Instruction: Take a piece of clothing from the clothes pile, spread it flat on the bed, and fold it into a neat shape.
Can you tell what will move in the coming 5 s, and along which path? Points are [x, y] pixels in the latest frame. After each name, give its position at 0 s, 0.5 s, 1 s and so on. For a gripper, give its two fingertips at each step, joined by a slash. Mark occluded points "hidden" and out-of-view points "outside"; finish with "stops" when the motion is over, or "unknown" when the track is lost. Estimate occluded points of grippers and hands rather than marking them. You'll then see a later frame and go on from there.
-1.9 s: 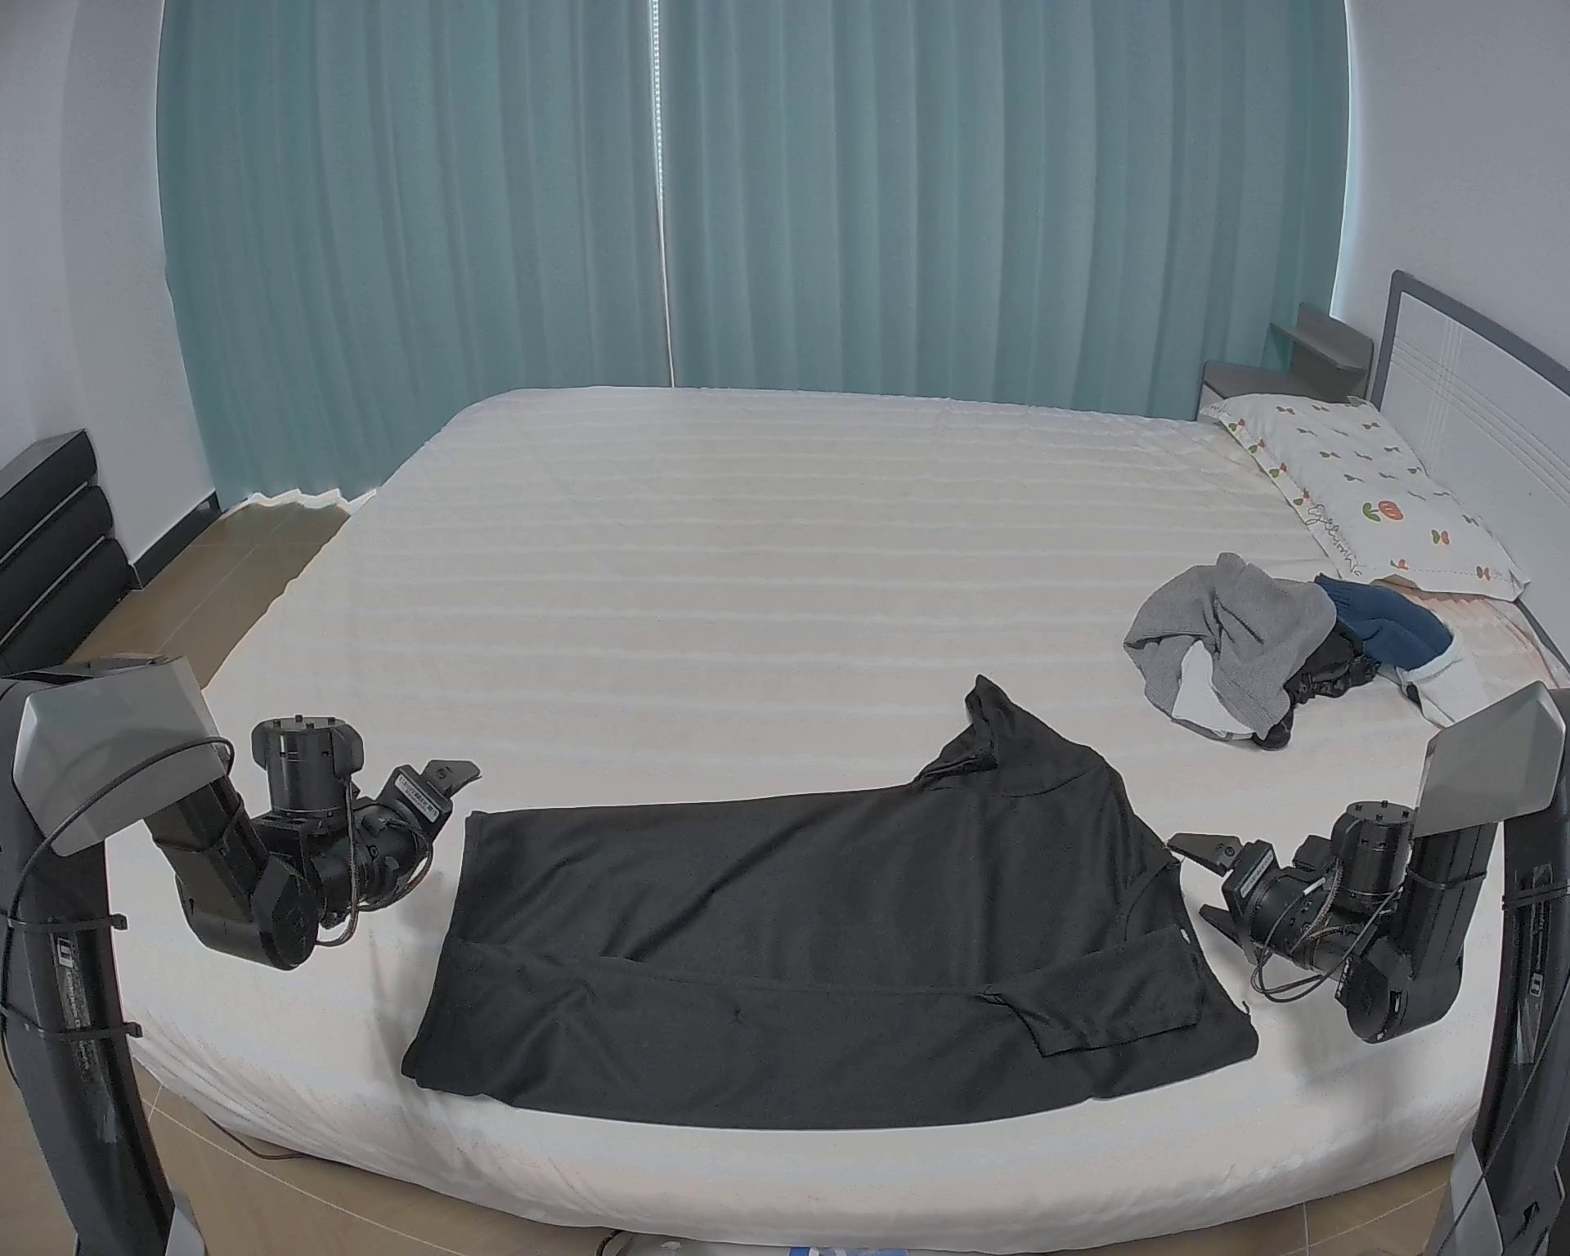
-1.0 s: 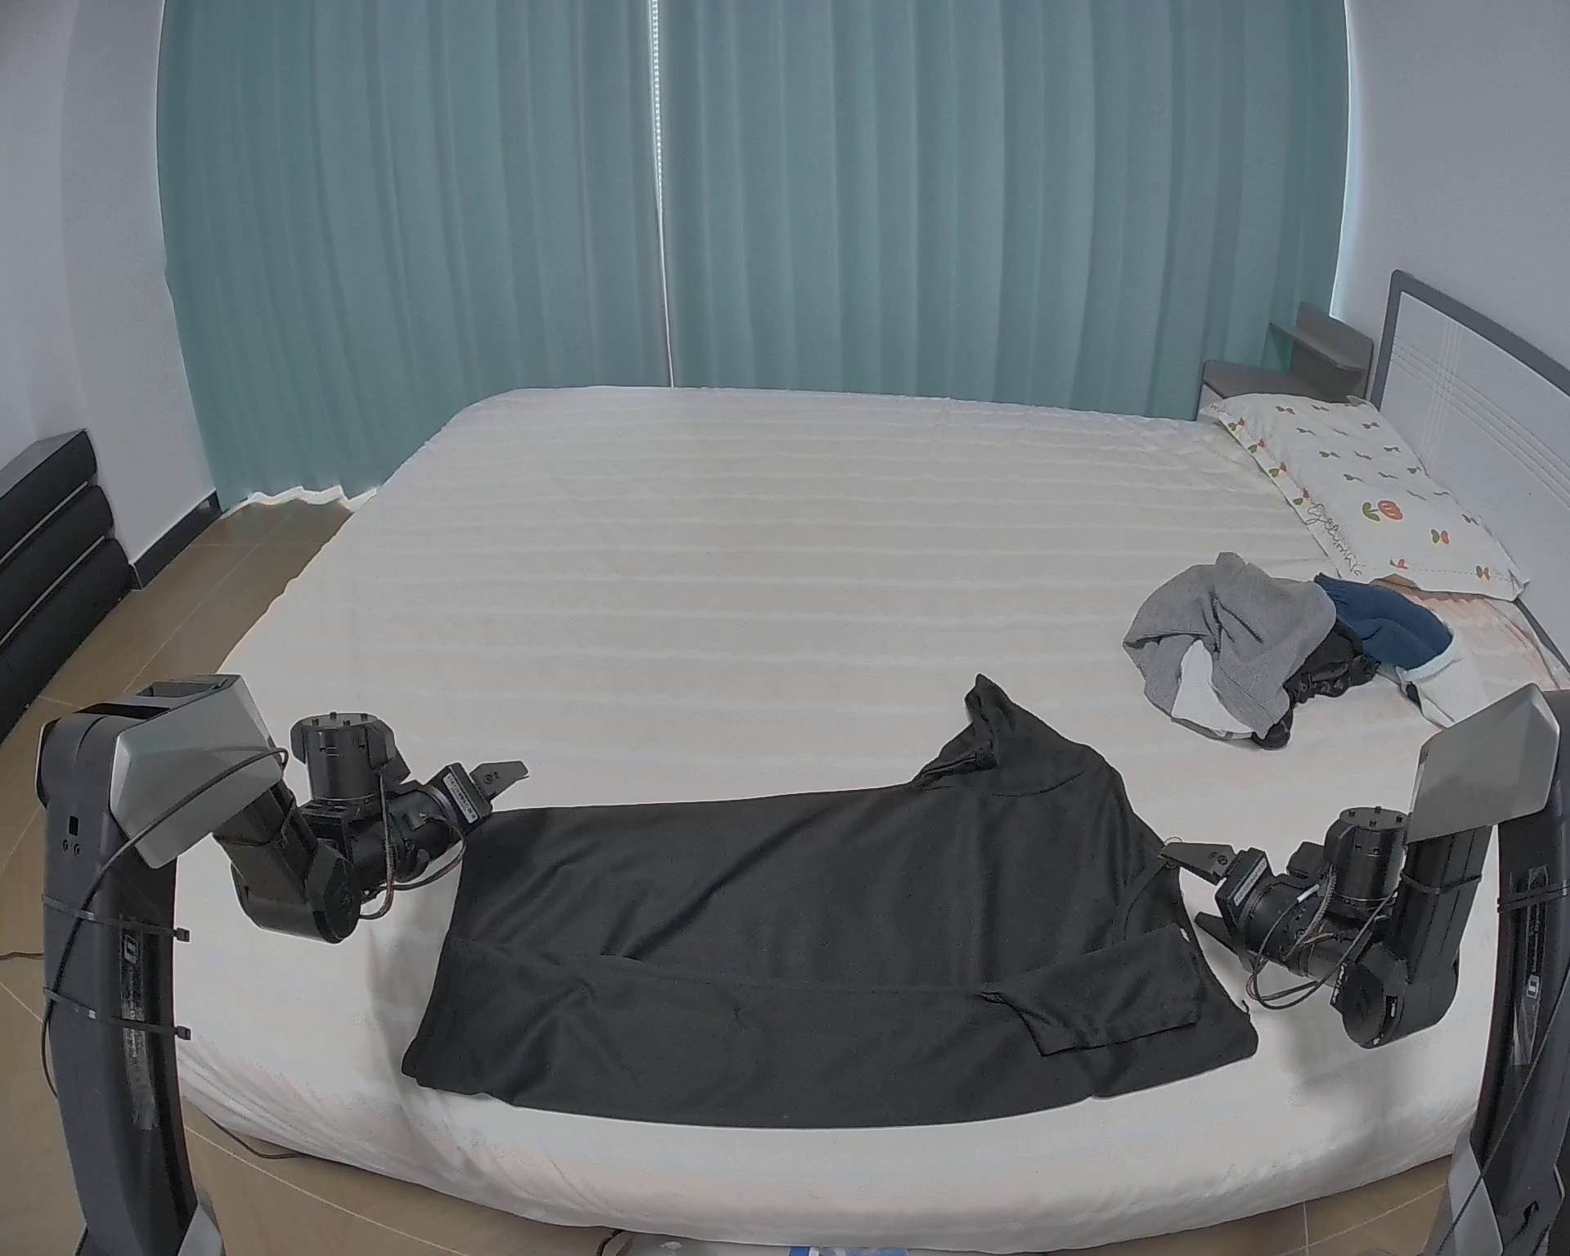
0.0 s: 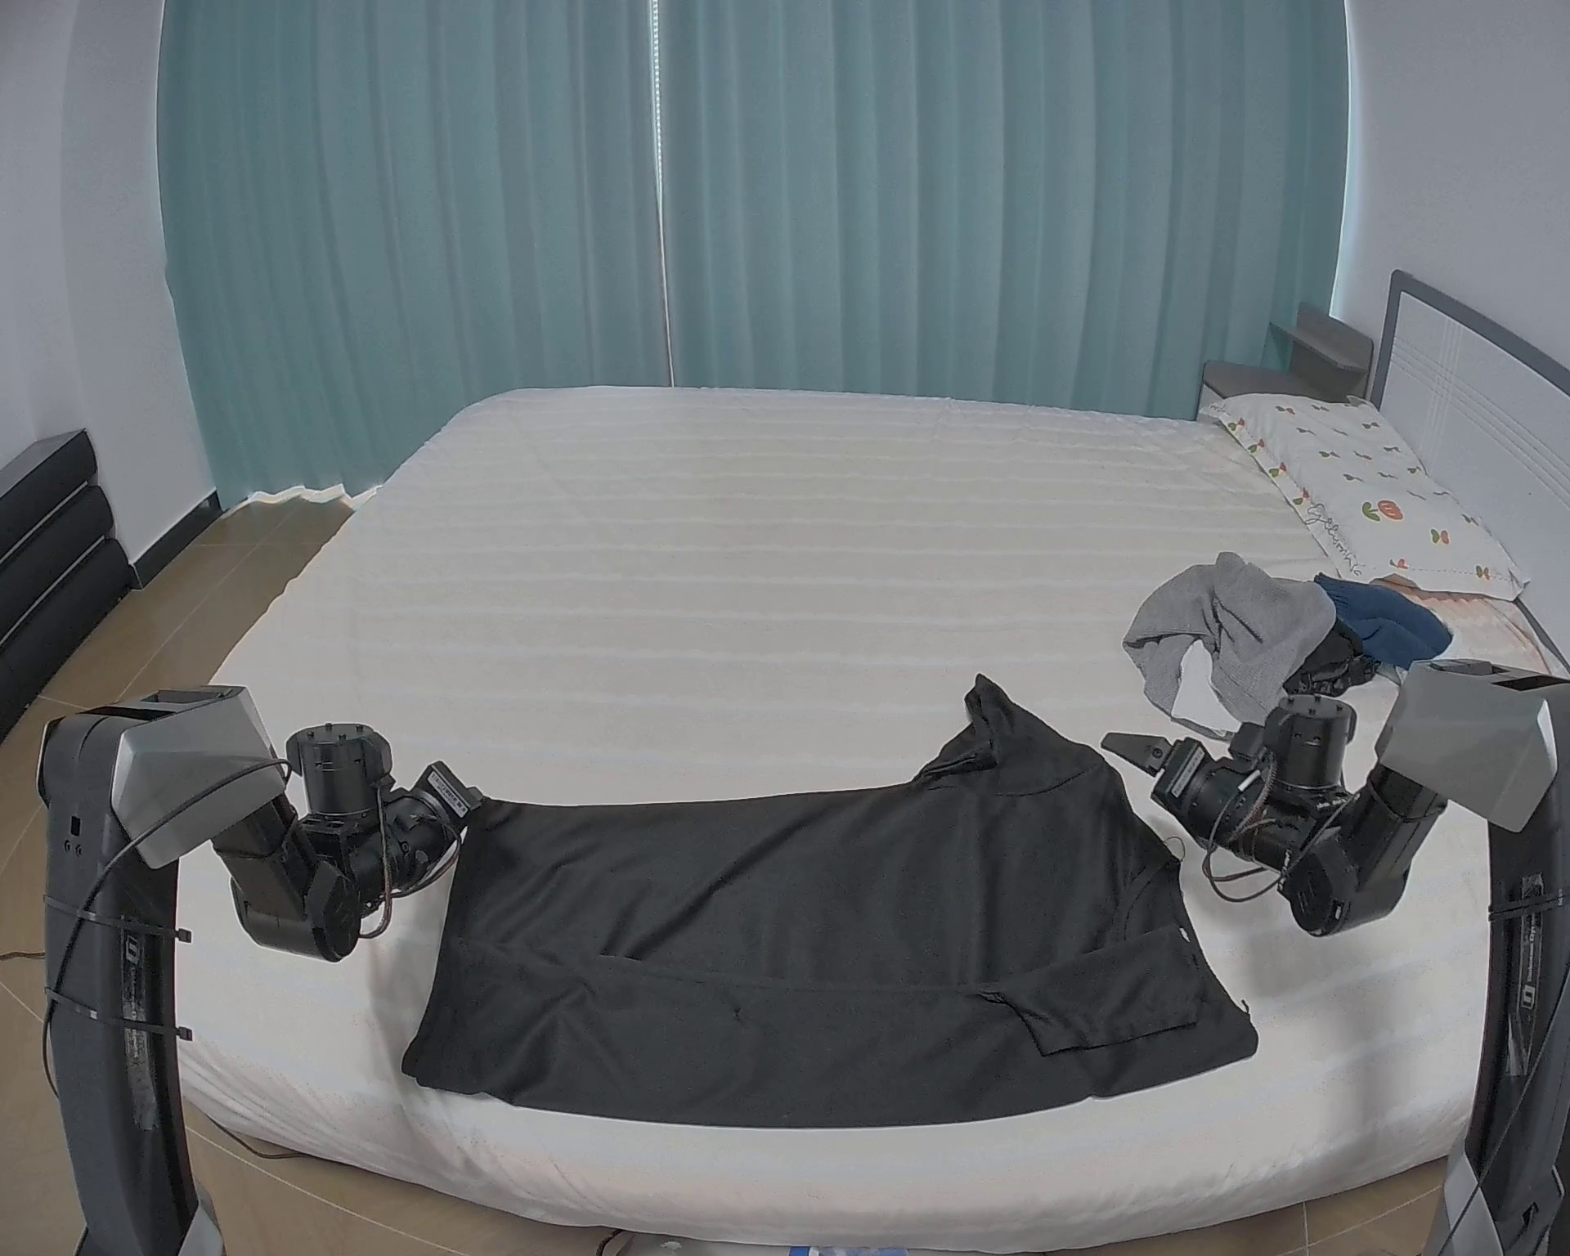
black T-shirt: [849, 939] [849, 939] [849, 938] [847, 933] [842, 926] [835, 921] [832, 928] [832, 949] [836, 970] stops
robot's left gripper: [475, 800]/[478, 796] [476, 803]/[479, 799] [476, 802]/[479, 798] [471, 784]/[474, 780] [441, 753]/[444, 750] [427, 750]/[429, 746] [420, 758]/[423, 755] [417, 788]/[420, 785] [416, 848]/[420, 847] [421, 891]/[425, 890] [420, 894]/[424, 894]
robot's right gripper: [1112, 731]/[1158, 784] [1067, 698]/[1126, 743] [1091, 736]/[1096, 740] [1129, 719]/[1132, 722] [1153, 691]/[1155, 695] [1149, 700]/[1150, 703] [1165, 724]/[1167, 727] [1177, 774]/[1179, 776] [1184, 844]/[1187, 844] [1176, 907]/[1179, 906] [1183, 892]/[1187, 892]

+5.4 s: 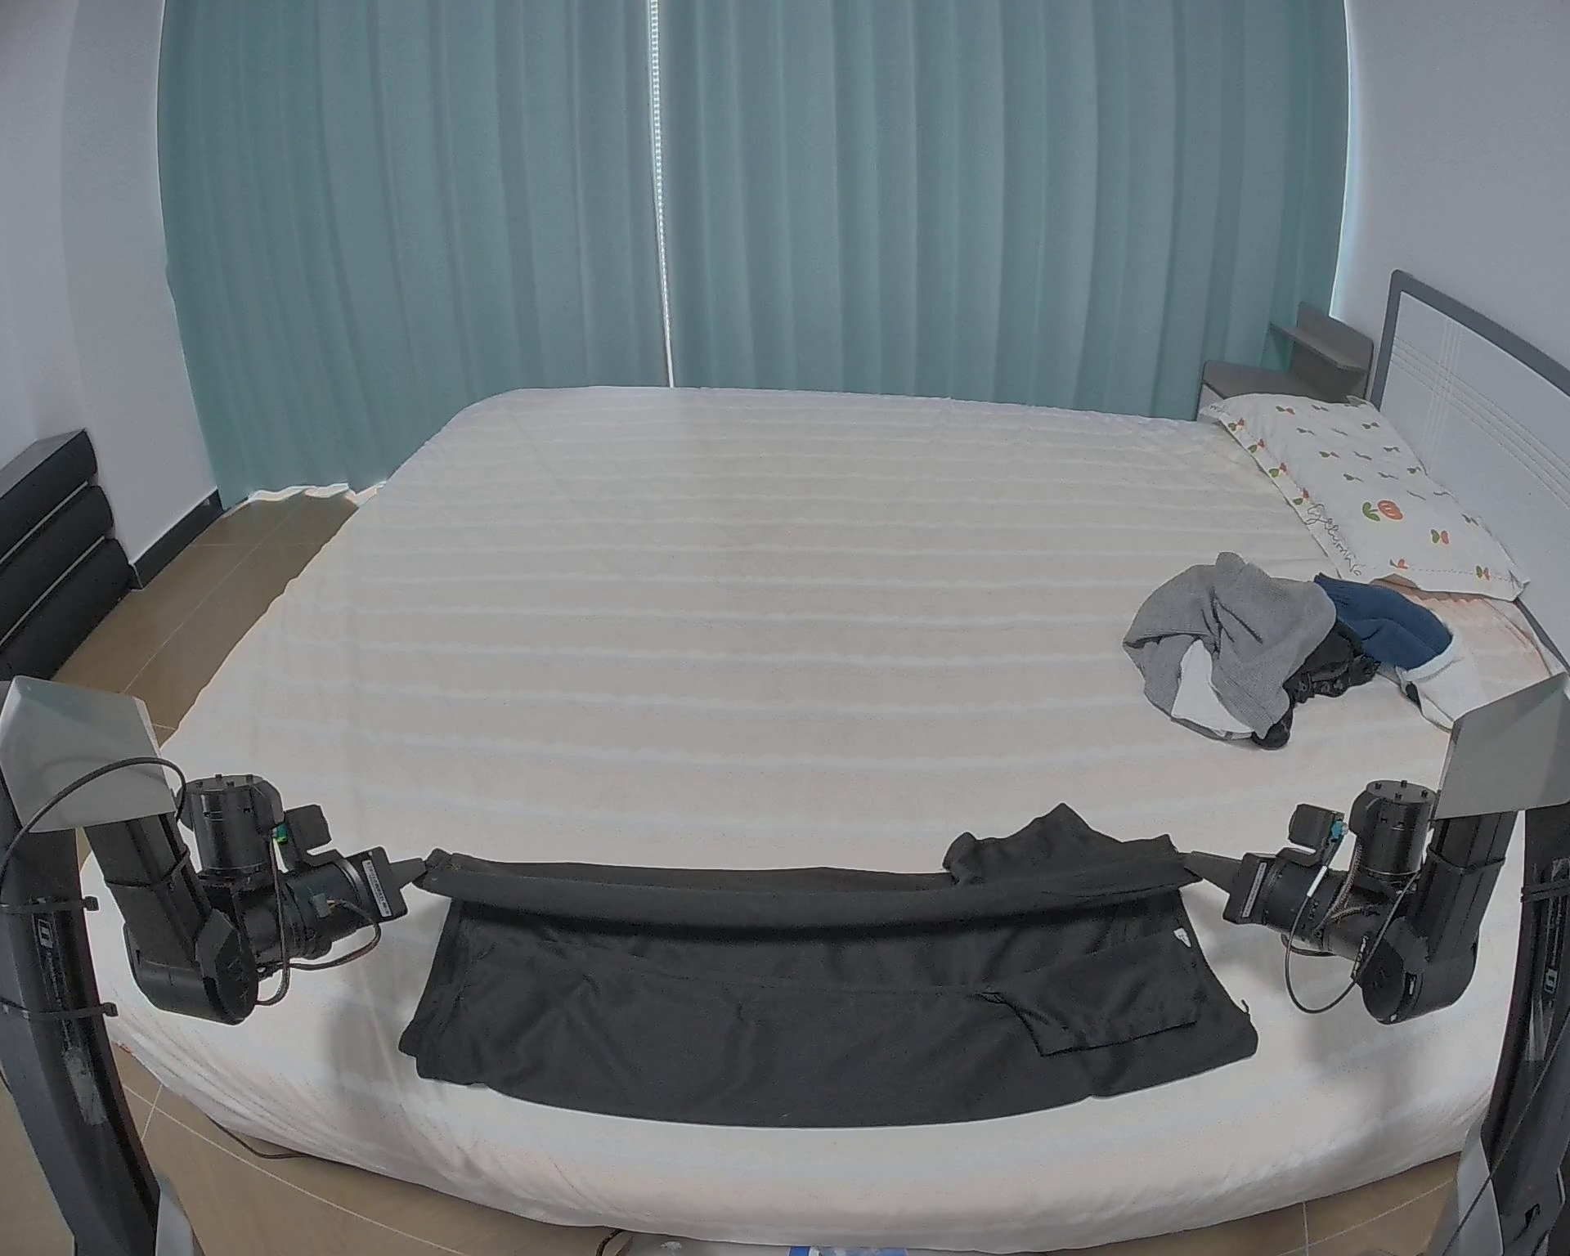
robot's left gripper: [416, 866]/[420, 865] [416, 922]/[420, 922] [415, 932]/[421, 932] [376, 915]/[452, 915] [404, 873]/[467, 825] [441, 882]/[503, 823] [456, 862]/[460, 859] [449, 858]/[453, 856] [447, 856]/[451, 853] [445, 829]/[448, 826] [435, 865]/[476, 830]
robot's right gripper: [1195, 848]/[1198, 849] [1198, 899]/[1201, 898] [1188, 927]/[1193, 925] [1173, 894]/[1235, 884] [1162, 846]/[1212, 872] [1147, 834]/[1193, 876] [1147, 831]/[1193, 872] [1136, 823]/[1184, 866] [1167, 814]/[1171, 818] [1172, 787]/[1176, 791] [1151, 769]/[1192, 813]

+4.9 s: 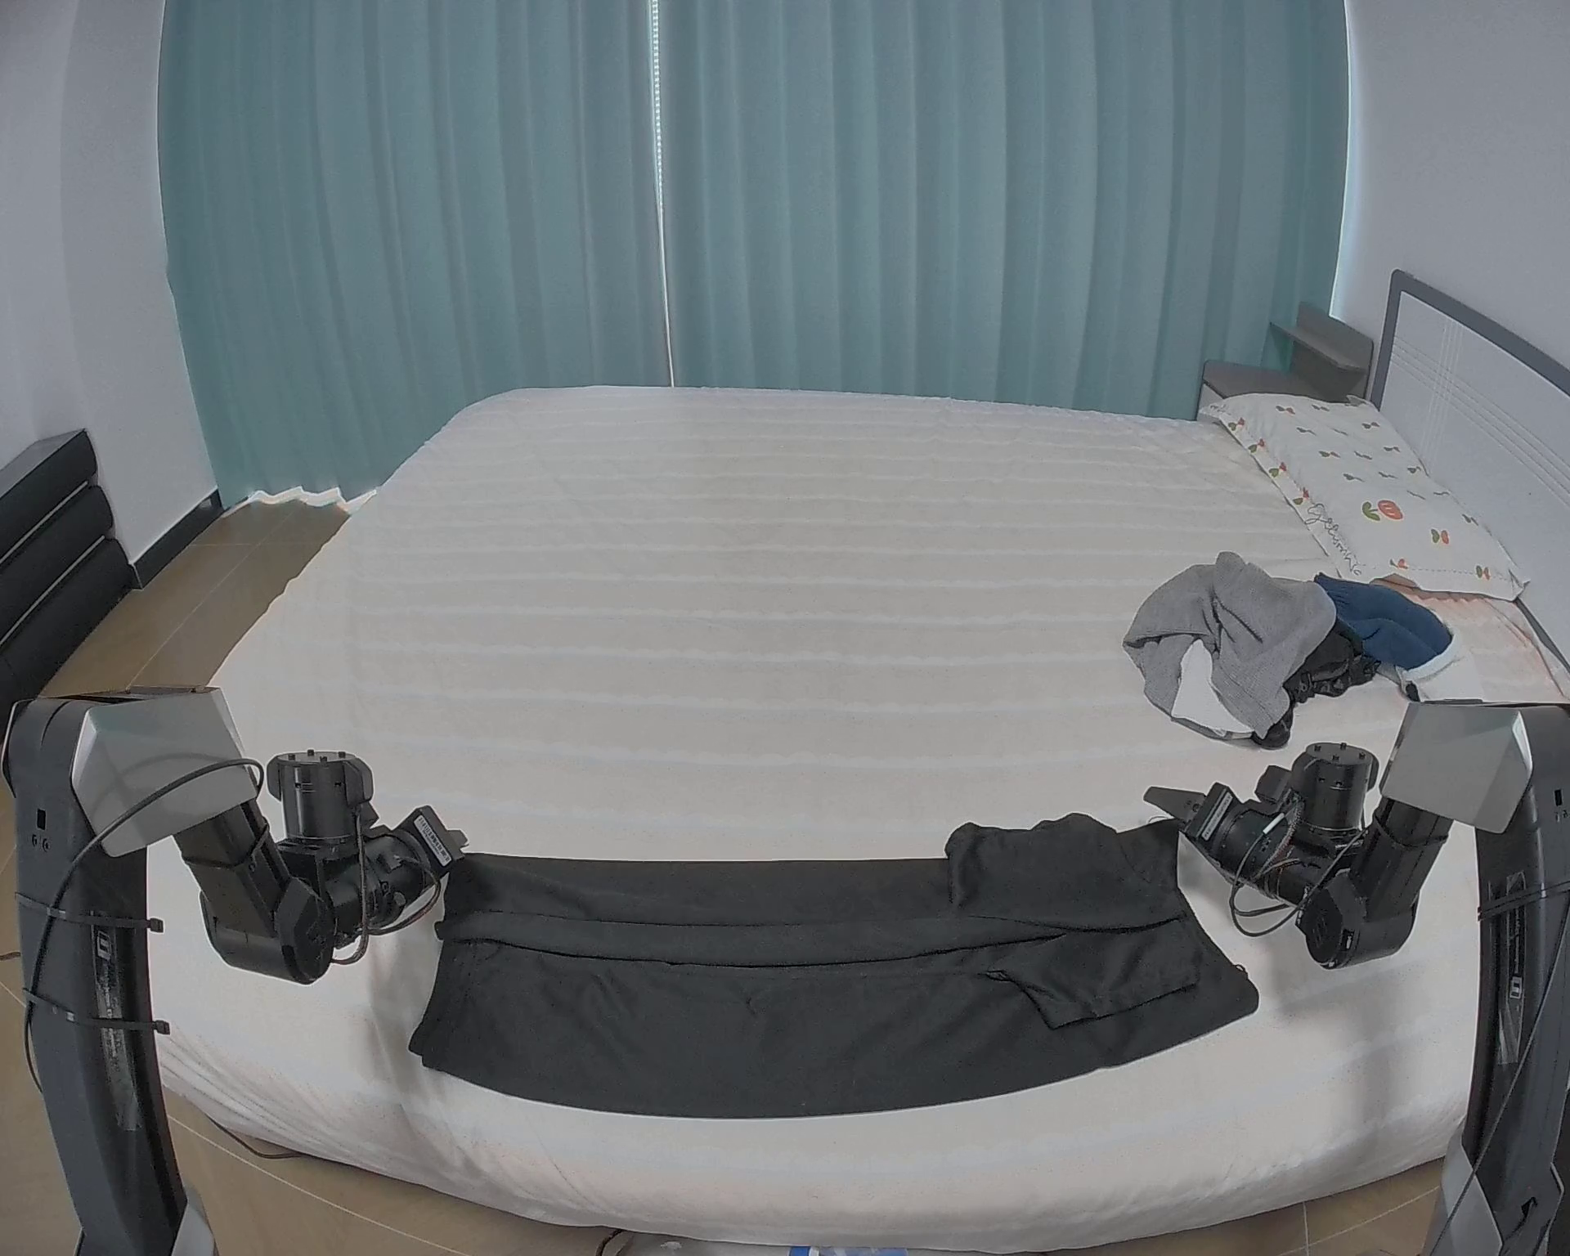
robot's left gripper: [447, 851]/[460, 840] [427, 878]/[491, 823] [429, 884]/[493, 829] [430, 886]/[495, 832] [430, 887]/[495, 833] [430, 887]/[494, 833] [428, 886]/[492, 832] [407, 883]/[472, 822] [407, 975]/[473, 903] [424, 947]/[486, 873] [437, 903]/[441, 899]
robot's right gripper: [1156, 784]/[1183, 813] [1115, 752]/[1161, 795] [1086, 815]/[1142, 841] [1110, 845]/[1127, 852] [1135, 852]/[1138, 853] [1159, 884]/[1162, 884] [1154, 897]/[1175, 896] [1149, 819]/[1210, 838] [1123, 789]/[1175, 858] [1116, 818]/[1166, 892] [1112, 837]/[1168, 910]

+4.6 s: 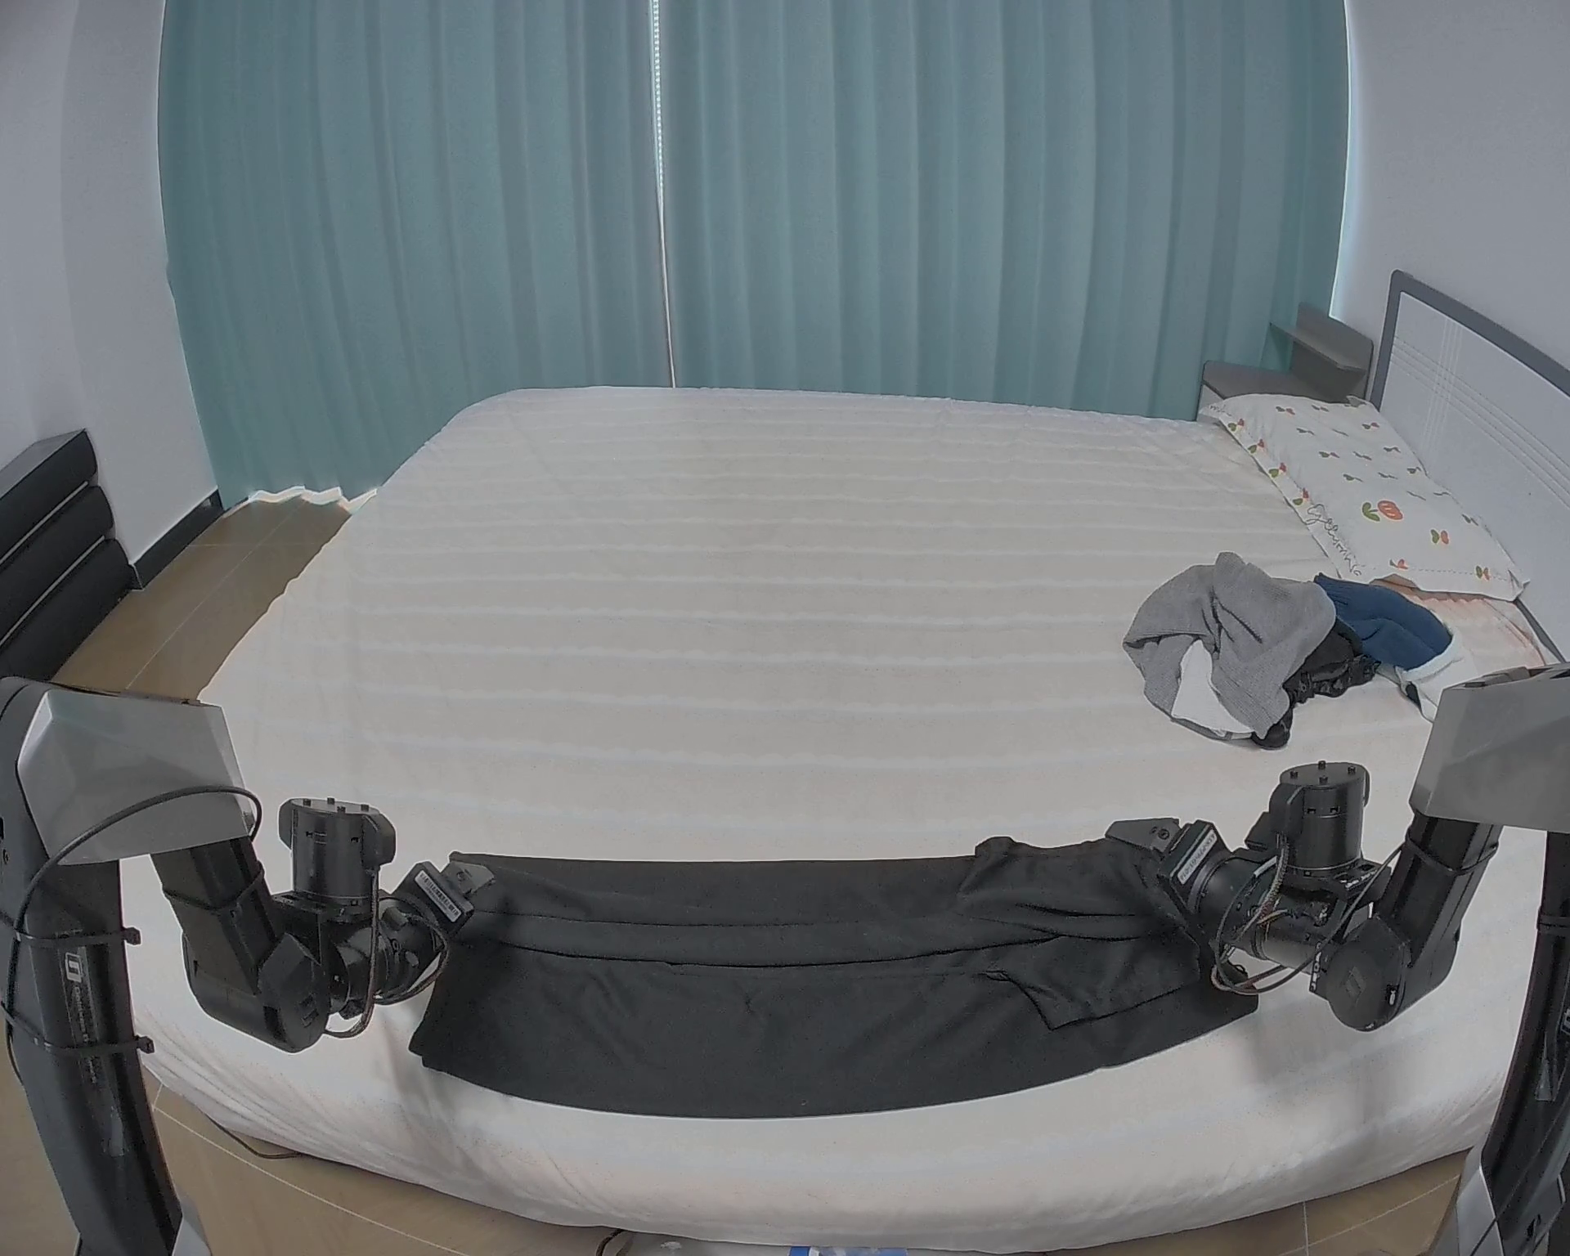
robot's left gripper: [427, 948]/[487, 879] [435, 900]/[438, 896] [432, 876]/[435, 872] [431, 873]/[434, 869] [431, 872]/[434, 868] [424, 821]/[427, 816] [419, 828]/[422, 823] [425, 923]/[429, 920] [423, 952]/[428, 949] [429, 959]/[434, 956] [399, 989]/[485, 942]
robot's right gripper: [1116, 821]/[1166, 895] [1104, 836]/[1162, 909] [1086, 848]/[1144, 925] [1066, 855]/[1123, 935] [1094, 883]/[1110, 906] [1108, 803]/[1111, 807] [1126, 819]/[1129, 823] [1130, 907]/[1134, 909] [1136, 909]/[1139, 911] [1145, 909]/[1148, 912] [1116, 873]/[1185, 921]

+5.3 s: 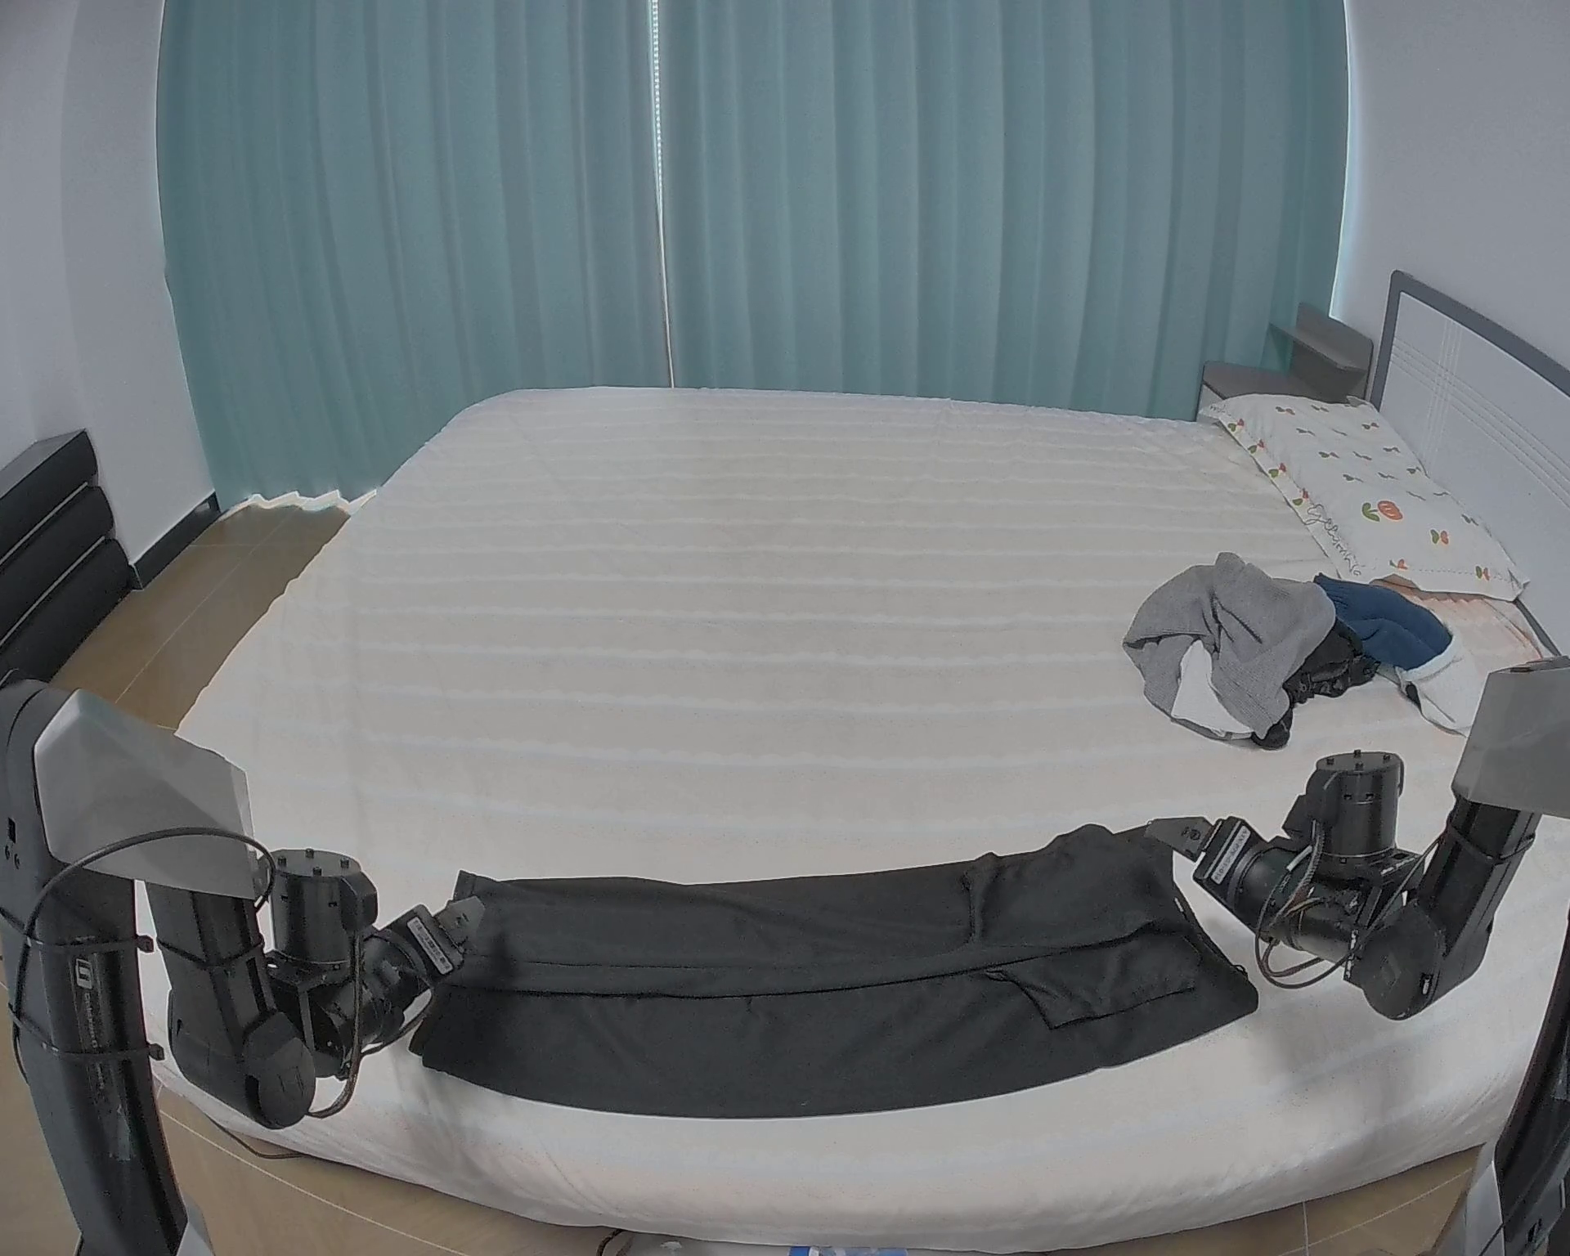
robot's left gripper: [390, 961]/[472, 909] [410, 888]/[474, 820] [443, 891]/[473, 862] [431, 887]/[434, 883] [449, 879]/[459, 866] [439, 895]/[494, 830] [454, 882]/[458, 879] [445, 883]/[448, 880] [412, 908]/[470, 843] [415, 926]/[493, 891] [438, 958]/[526, 944]
robot's right gripper: [1157, 818]/[1224, 878] [1161, 808]/[1205, 882] [1177, 819]/[1215, 895] [1188, 817]/[1223, 895] stops

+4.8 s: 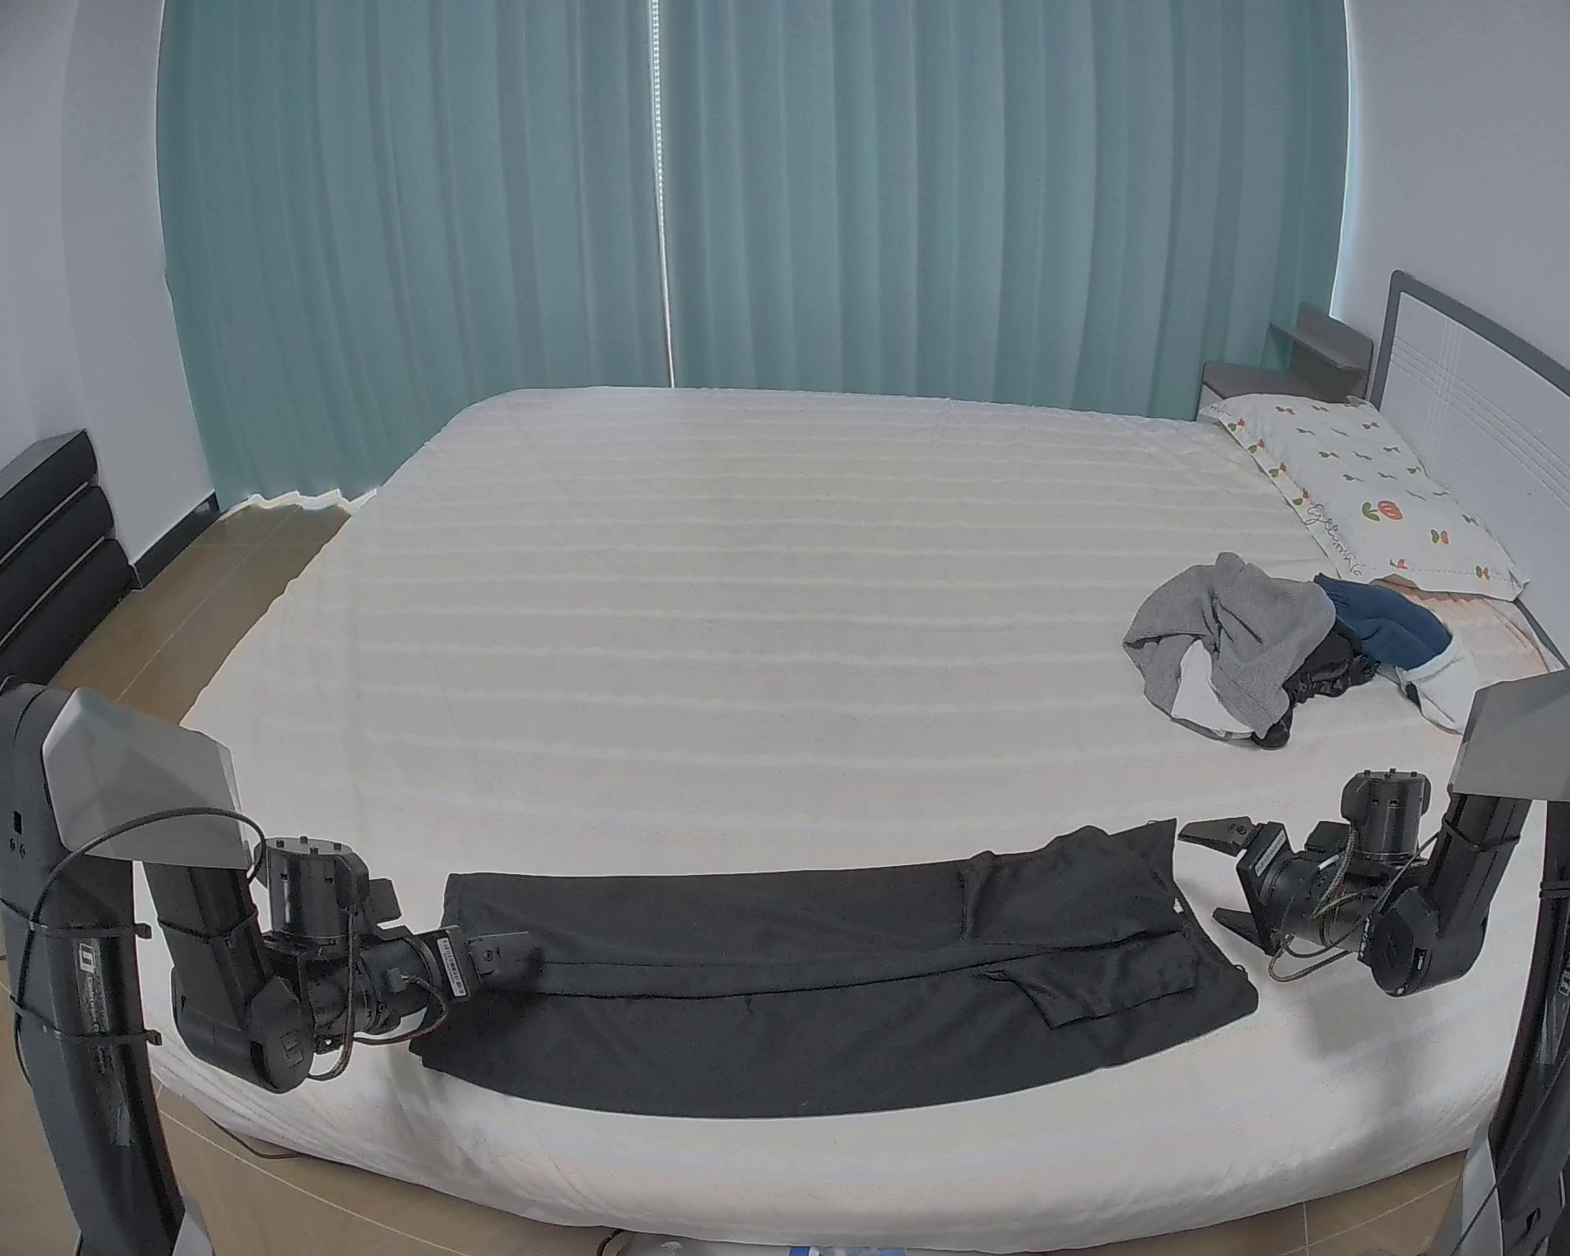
black T-shirt: [836, 976] [836, 976] [839, 976] [839, 976] [839, 976] [839, 976] [839, 976] [839, 976] [841, 972] [841, 950] [843, 940]
robot's left gripper: [437, 958]/[524, 940] [433, 956]/[522, 942] [471, 952]/[480, 951] [469, 937]/[475, 936] [469, 925]/[475, 924] [440, 940]/[525, 926] [451, 947]/[546, 936] [452, 953]/[528, 949] [485, 944]/[491, 944] [487, 931]/[493, 931] [504, 902]/[510, 900]

